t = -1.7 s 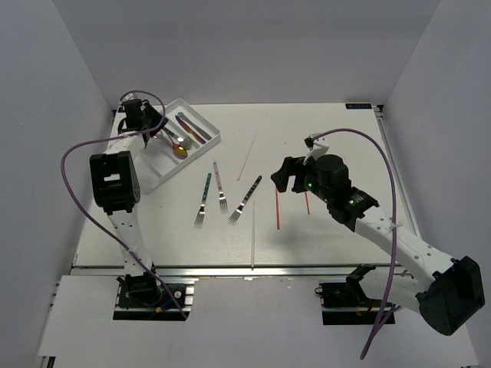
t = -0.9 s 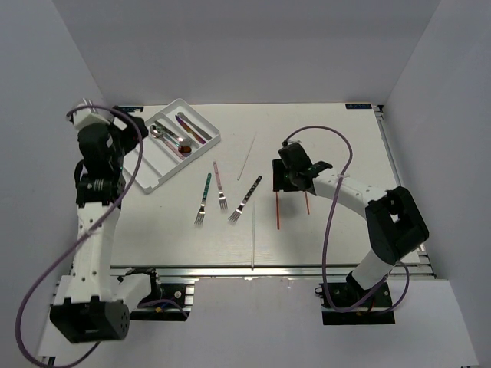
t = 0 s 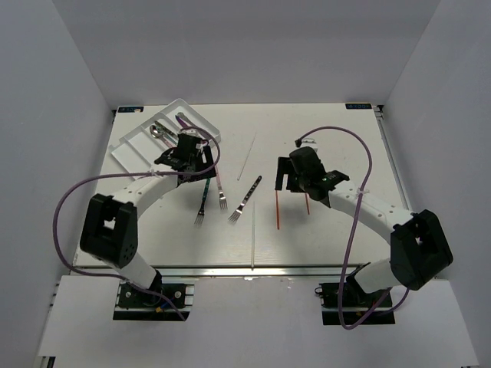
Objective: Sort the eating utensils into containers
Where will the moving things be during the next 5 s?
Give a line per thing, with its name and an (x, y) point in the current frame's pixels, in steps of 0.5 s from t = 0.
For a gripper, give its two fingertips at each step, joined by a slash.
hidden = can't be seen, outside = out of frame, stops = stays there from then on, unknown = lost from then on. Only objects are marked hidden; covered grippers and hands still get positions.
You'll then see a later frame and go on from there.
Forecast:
green-handled fork: (203, 200) (203, 200) (200, 203) (182, 180) (155, 148) stops
pink-handled fork: (220, 186) (220, 186) (220, 186) (220, 186) (220, 186) (220, 186) (220, 186) (220, 186) (210, 178) (178, 161) (153, 151)
robot's left gripper: (191, 177)/(212, 173) (200, 191)/(211, 189) (202, 191)/(202, 191) (183, 168)/(183, 168) (143, 136)/(144, 135) (140, 150)/(156, 135) (217, 159)/(239, 153) (212, 182)/(226, 179) (216, 184)/(217, 184) (147, 144)/(147, 143) (151, 151)/(153, 149)
robot's right gripper: (278, 182)/(301, 183) (275, 190)/(298, 188) (274, 191)/(296, 189) (274, 190)/(296, 189) (274, 193)/(296, 190) (273, 192)/(295, 190) (289, 184)/(312, 185) (286, 186)/(308, 186) stops

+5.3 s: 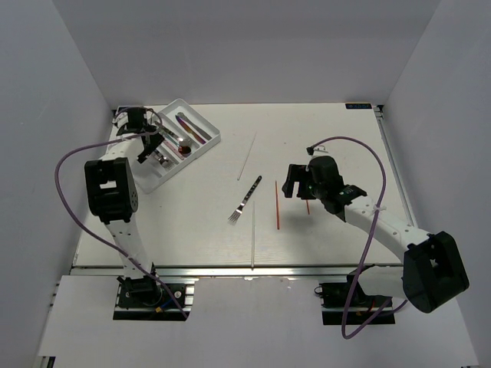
black-handled fork: (245, 200) (245, 200) (245, 200) (245, 197) (238, 184) (198, 157) (154, 152) stops
robot's left gripper: (146, 157)/(159, 144) (236, 153)/(258, 156) (244, 180)/(256, 186) (250, 189)/(254, 190) (249, 182)/(250, 183) (147, 131)/(148, 130) (144, 142)/(145, 141) (141, 139)/(157, 123) (234, 131)/(255, 133) (234, 159)/(248, 162) (242, 167)/(245, 168)
robot's right gripper: (283, 187)/(305, 187) (297, 181)/(320, 184) (294, 184)/(316, 186) (293, 185)/(314, 187) stops

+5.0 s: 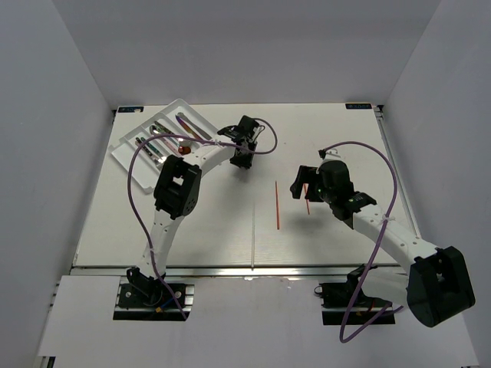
white chopstick: (247, 156) (233, 151) (197, 142) (139, 162) (140, 168) stops
white chopstick: (253, 235) (253, 235) (253, 235) (253, 235) (253, 235) (253, 235) (253, 235) (253, 235) (253, 235) (249, 237) (211, 194)
robot's left gripper: (240, 166)/(246, 168) (243, 170)/(243, 170) (214, 150)/(214, 150) (133, 166)/(133, 166) (142, 175)/(143, 175) (142, 165)/(162, 152) (214, 187)/(238, 185) (243, 224)/(264, 228) (252, 236)/(260, 237) (254, 237)/(254, 237) (219, 195)/(219, 195)
robot's right gripper: (291, 187)/(313, 189) (291, 187)/(313, 189) (291, 188)/(312, 189) (289, 189)/(310, 190) (289, 189)/(310, 190) (289, 189)/(310, 190) (296, 181)/(318, 184) (302, 179)/(324, 183) stops

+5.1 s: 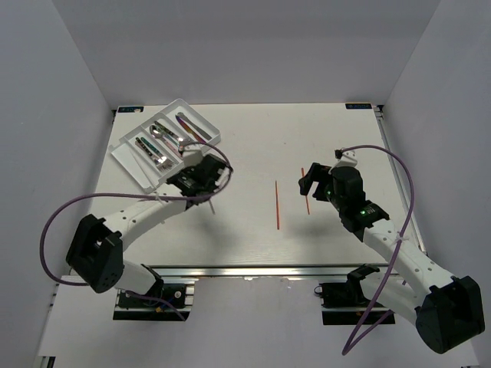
white chopstick: (203, 186) (143, 157) (138, 168) (137, 167) stops
orange chopstick: (277, 205) (277, 205) (277, 205) (277, 205) (277, 205) (277, 205) (277, 205) (277, 205) (277, 205) (248, 191) (197, 169)
robot's left gripper: (204, 184)/(204, 184) (141, 156)/(141, 156) (139, 169)/(139, 169) (139, 174)/(143, 171) (136, 172)/(138, 170) (127, 166)/(143, 153) (233, 163)/(257, 160) (267, 211)/(285, 213) (275, 213)/(279, 214) (263, 212)/(263, 212) (200, 172)/(200, 172)
robot's right gripper: (300, 180)/(322, 184) (299, 181)/(321, 184) (297, 181)/(319, 183) (296, 182)/(318, 184) (296, 181)/(317, 184) (296, 182)/(317, 184) (323, 170)/(345, 178) (322, 173)/(345, 181) stops

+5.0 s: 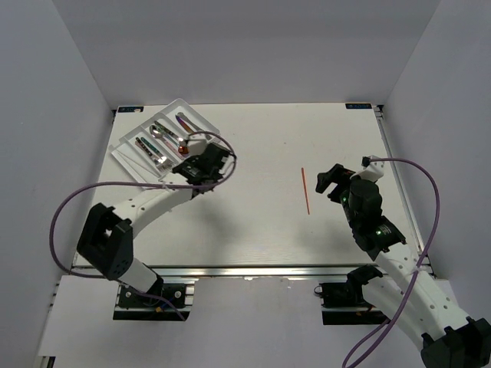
orange chopstick: (203, 170) (141, 157) (131, 171) stops
orange chopstick: (305, 191) (305, 191) (305, 191) (305, 191) (305, 191) (299, 200) (280, 198) (272, 195) (240, 185) (166, 165) (144, 162)
robot's left gripper: (207, 174)/(207, 174) (144, 162)/(144, 162) (133, 173)/(148, 161) (145, 158)/(167, 145) (155, 187)/(177, 178) (169, 182)/(190, 174) (243, 186)/(256, 188) (274, 190)/(279, 192) (274, 181)/(274, 181) (145, 146)/(145, 146) (137, 159)/(138, 158)
robot's right gripper: (320, 174)/(343, 181) (317, 174)/(340, 181) (314, 175)/(336, 181) (297, 182)/(318, 184) (302, 172)/(307, 172) (299, 174)/(299, 174) (276, 164)/(276, 164) (272, 164)/(272, 164) (271, 164)/(276, 164) (288, 166)/(302, 168) (288, 171)/(302, 173)

